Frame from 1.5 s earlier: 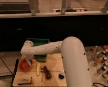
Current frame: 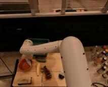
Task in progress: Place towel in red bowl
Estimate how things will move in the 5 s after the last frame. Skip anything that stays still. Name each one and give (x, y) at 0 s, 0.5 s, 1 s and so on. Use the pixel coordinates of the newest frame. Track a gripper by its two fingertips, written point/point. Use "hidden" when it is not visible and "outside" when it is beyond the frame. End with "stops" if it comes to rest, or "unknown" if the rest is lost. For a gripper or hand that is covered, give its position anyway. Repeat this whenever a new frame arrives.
grey towel: (29, 62) (26, 62) (25, 62) (25, 61) (25, 62) stops
robot's right gripper: (29, 60)/(28, 60) (26, 60)/(25, 60) (26, 61)/(23, 61) (30, 60)/(19, 62) (31, 59)/(18, 61) (31, 59)/(19, 61) stops

